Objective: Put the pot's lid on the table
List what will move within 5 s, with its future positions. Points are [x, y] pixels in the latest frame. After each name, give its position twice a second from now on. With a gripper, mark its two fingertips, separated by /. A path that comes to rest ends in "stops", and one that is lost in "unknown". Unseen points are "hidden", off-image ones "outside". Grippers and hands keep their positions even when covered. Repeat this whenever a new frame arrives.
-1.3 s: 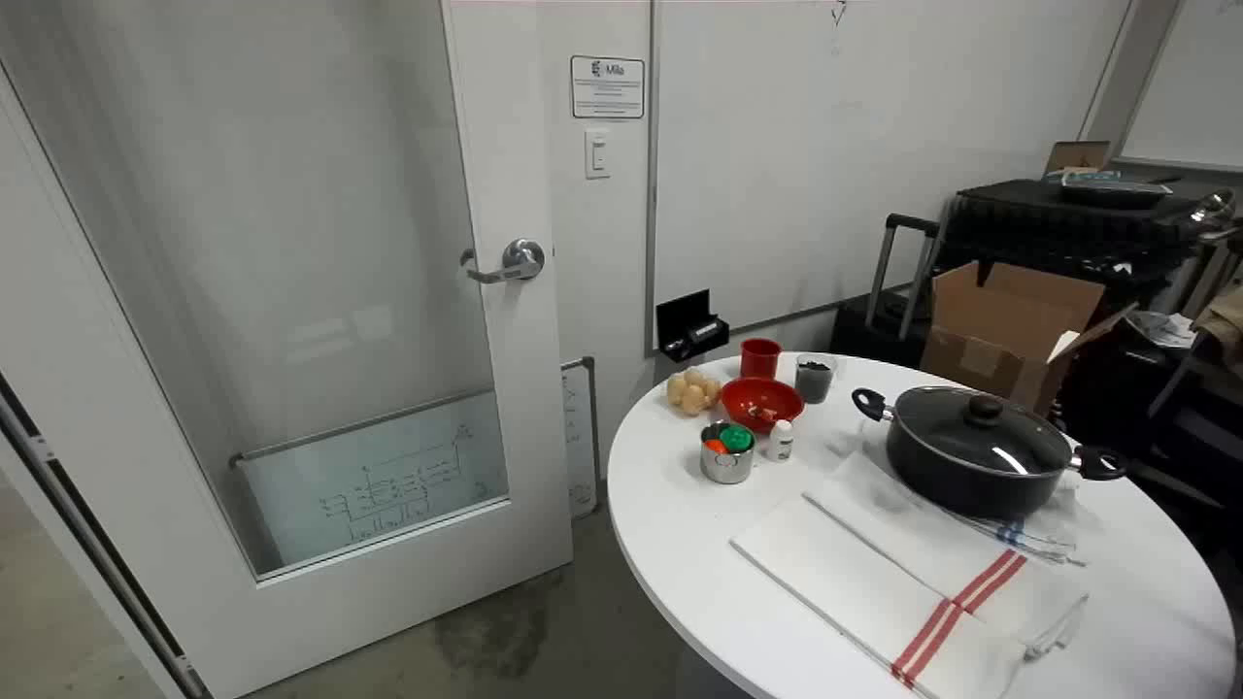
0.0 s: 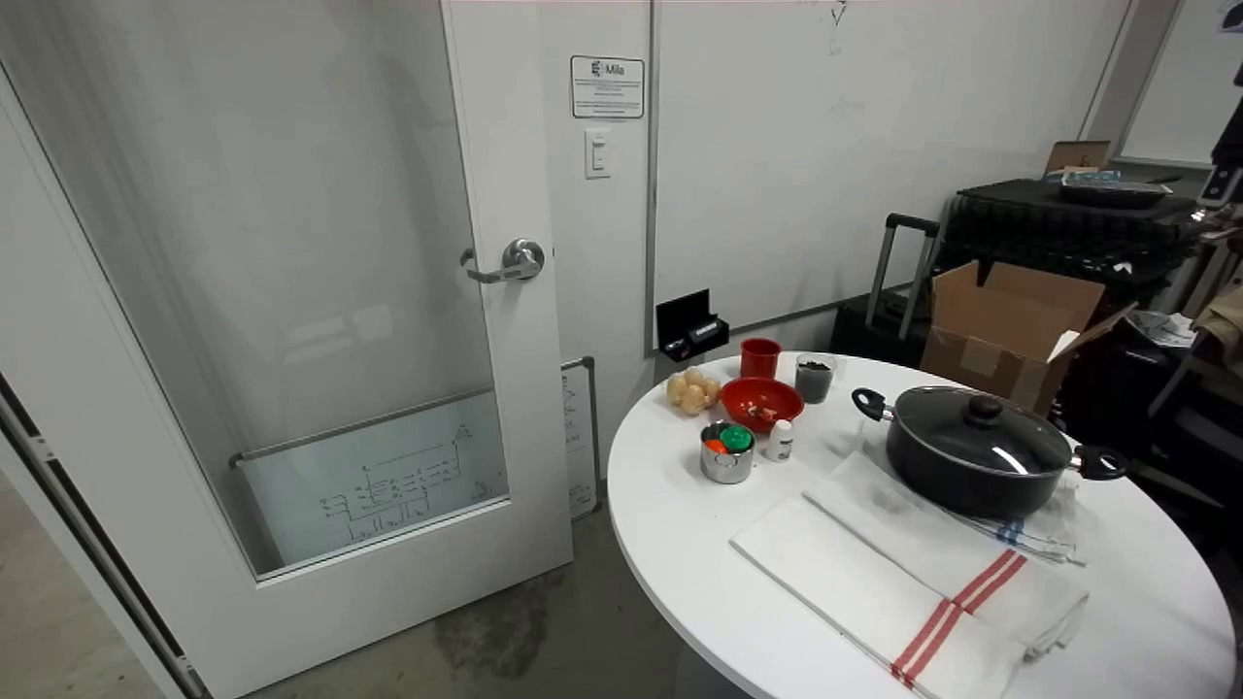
glass lid with black knob: [983, 429] [983, 429] [983, 429] [983, 429] [983, 429] [983, 429] [983, 429] [983, 429] [980, 423] [976, 389] [965, 373]
gripper: [1230, 202]/[1208, 206] [1159, 260]/[1132, 269] [1101, 306]/[1075, 318] [1054, 335]/[1029, 349] [1023, 364]/[998, 380] [1011, 387]/[986, 403] [1005, 401]/[981, 418] [995, 408]/[980, 419] [991, 405]/[978, 414] [986, 365]/[974, 374] [972, 342]/[966, 354]

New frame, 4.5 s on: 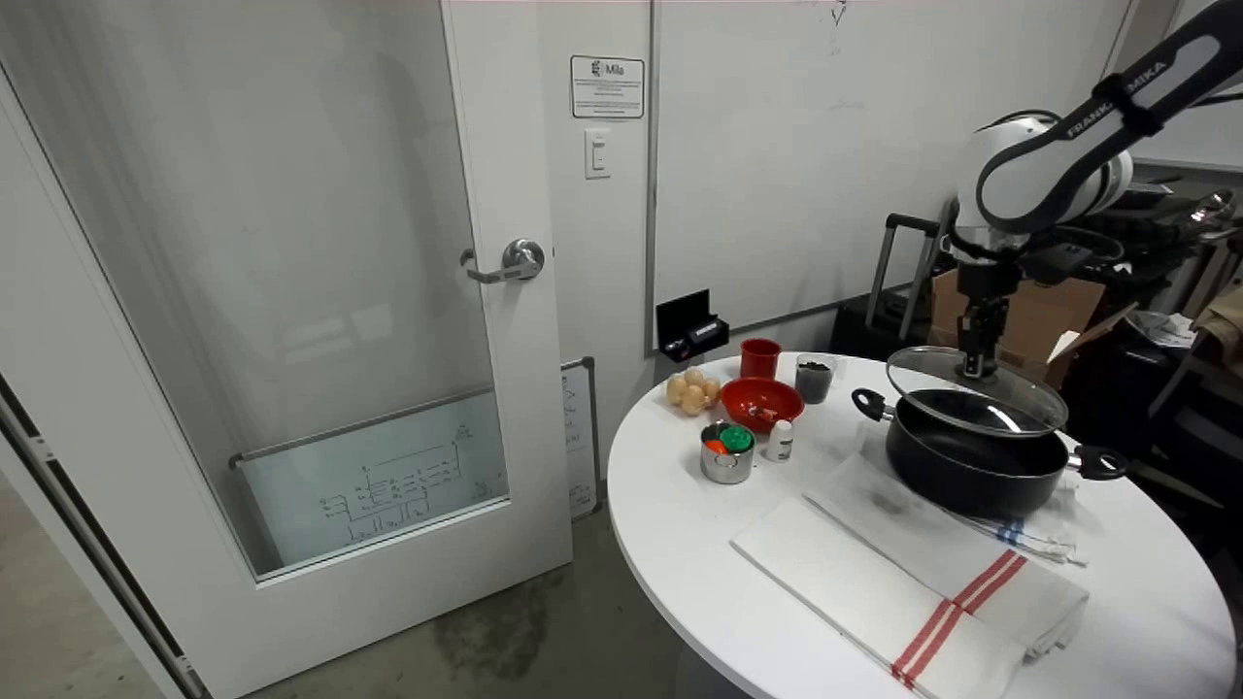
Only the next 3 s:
glass lid with black knob: [977, 390] [968, 371] [923, 402] [885, 456] [873, 481] [861, 506] [851, 528]
gripper: [986, 368]/[974, 377] [974, 342]/[968, 354] [924, 367]/[922, 381] [886, 427]/[884, 442] [861, 474]/[859, 492] [856, 497]/[852, 515] [855, 498]/[850, 516]

